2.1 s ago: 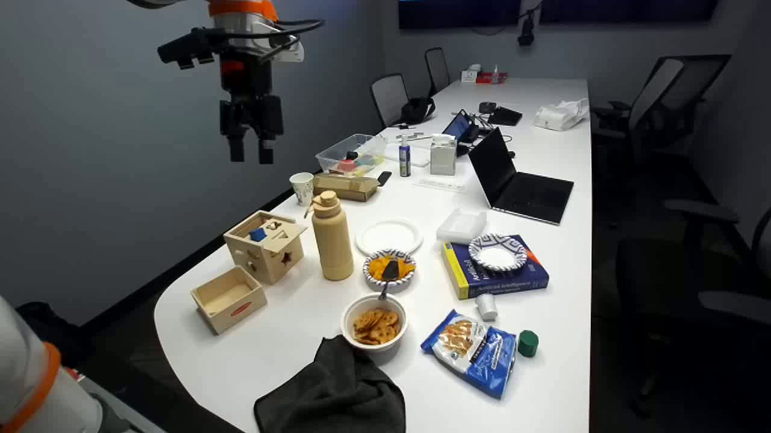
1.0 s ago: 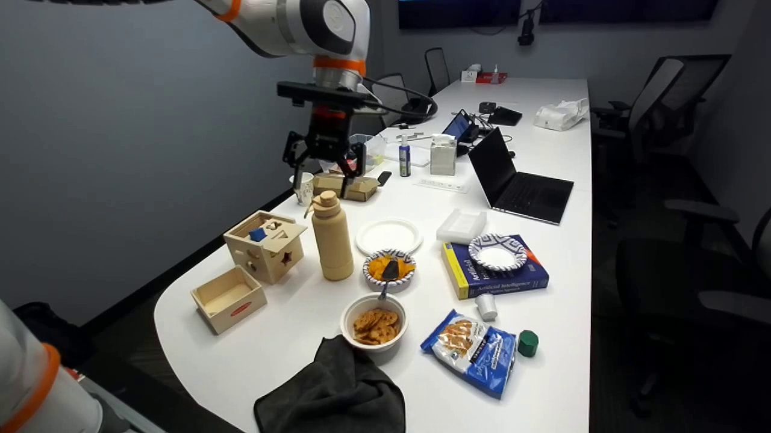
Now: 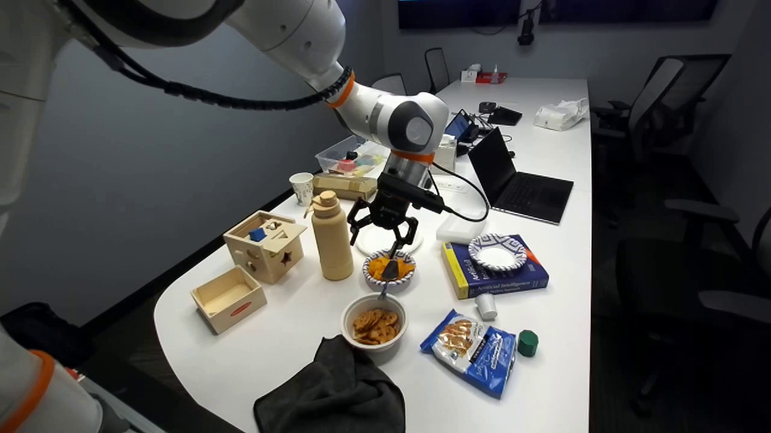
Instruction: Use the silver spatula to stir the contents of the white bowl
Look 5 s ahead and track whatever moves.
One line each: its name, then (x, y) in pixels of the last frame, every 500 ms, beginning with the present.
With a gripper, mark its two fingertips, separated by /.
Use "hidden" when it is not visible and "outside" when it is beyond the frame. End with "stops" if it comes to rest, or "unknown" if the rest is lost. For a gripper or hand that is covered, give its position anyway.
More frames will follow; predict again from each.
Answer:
silver spatula: (388, 278) (388, 278) (388, 278) (388, 278) (388, 278) (388, 278) (386, 278) (380, 280) (377, 273) (375, 265) (370, 261)
gripper: (390, 258)/(354, 246) (388, 281)/(356, 267) (392, 290)/(362, 275) (392, 297)/(364, 280) (387, 297)/(361, 278) (382, 300)/(356, 280) (381, 301)/(357, 282) (373, 299)/(363, 291) (366, 295)/(365, 294) (363, 287)/(362, 286) (356, 266)/(355, 265)

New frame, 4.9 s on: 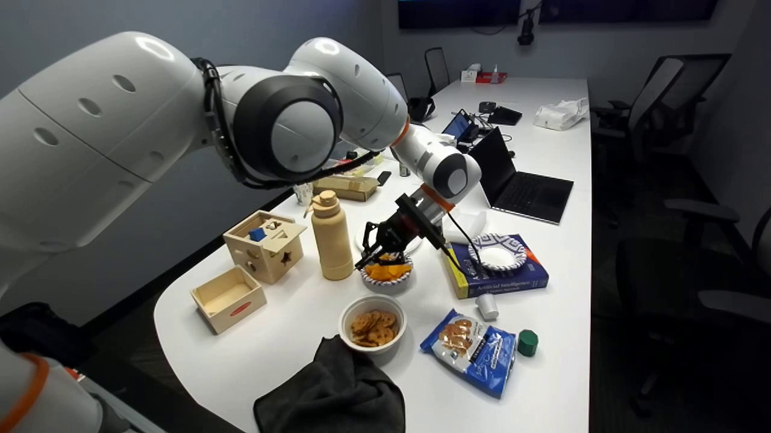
silver spatula: (373, 259) (361, 267) (349, 275) (333, 292) (330, 316) (344, 323) (349, 322) (353, 316) (355, 308) (341, 302) (328, 303)
white bowl of pretzels: (372, 326) (372, 326) (372, 326) (372, 326) (372, 326) (372, 326) (372, 326) (374, 318) (366, 310) stops
gripper: (359, 270)/(358, 269) (350, 259)/(349, 258) (343, 258)/(342, 257) (312, 289)/(311, 288) (308, 312)/(307, 311) (315, 317)/(315, 316) (322, 319)/(322, 318) (330, 316)/(329, 315) (326, 312)/(326, 311) (315, 304)/(314, 303) (308, 300)/(307, 299)

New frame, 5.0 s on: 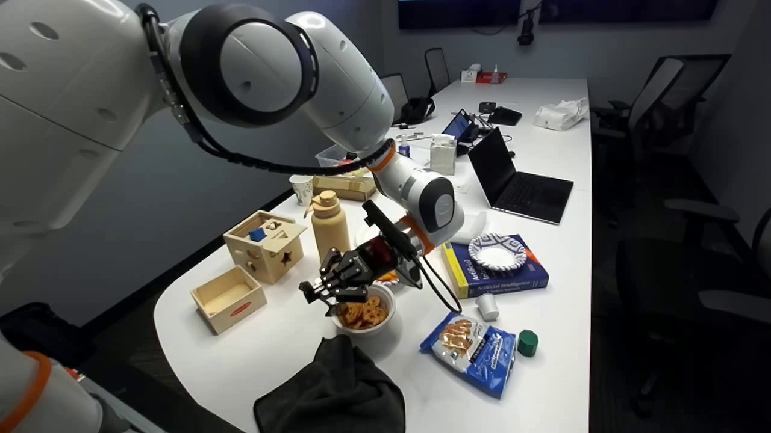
silver spatula: (328, 303) (334, 303) (340, 303) (345, 299) (337, 294) (326, 295) (329, 298) (338, 300) (342, 296) (344, 291) (336, 292)
white bowl of pretzels: (363, 309) (363, 309) (363, 309) (362, 307) (357, 305) (355, 304) (354, 305) (353, 305) (352, 298) stops
gripper: (308, 300)/(307, 299) (313, 300)/(312, 299) (319, 298)/(319, 297) (324, 297)/(323, 296) (316, 291)/(315, 290) (305, 289)/(304, 287) (310, 293)/(309, 292) stops

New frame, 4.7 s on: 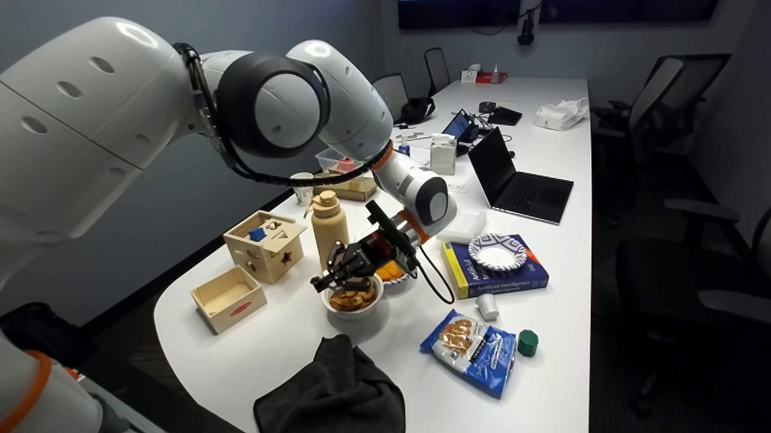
silver spatula: (341, 291) (332, 293) (335, 299) (338, 297) (335, 294) (327, 294) (327, 299) (337, 301) (338, 297) stops
white bowl of pretzels: (352, 293) (352, 295) (347, 306) stops

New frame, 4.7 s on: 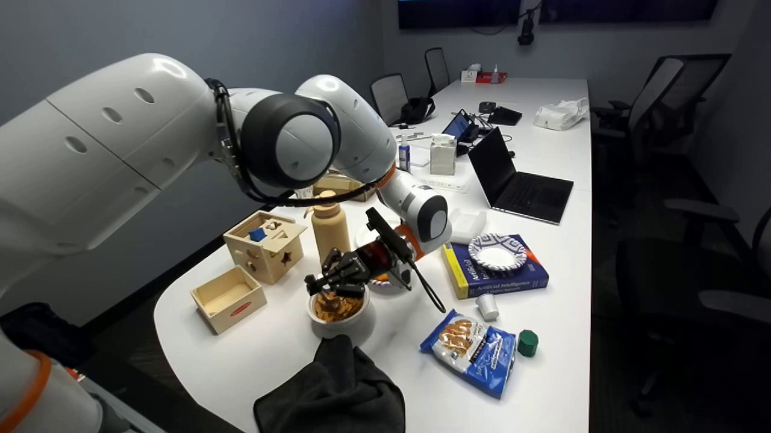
silver spatula: (328, 297) (336, 297) (345, 296) (353, 288) (361, 280) (369, 272) stops
white bowl of pretzels: (339, 304) (344, 305) (350, 305) (352, 306) stops
gripper: (310, 293)/(309, 291) (319, 296)/(318, 295) (327, 294)/(326, 293) (333, 282)/(332, 281) (334, 270)/(333, 269) (347, 279)/(346, 278) stops

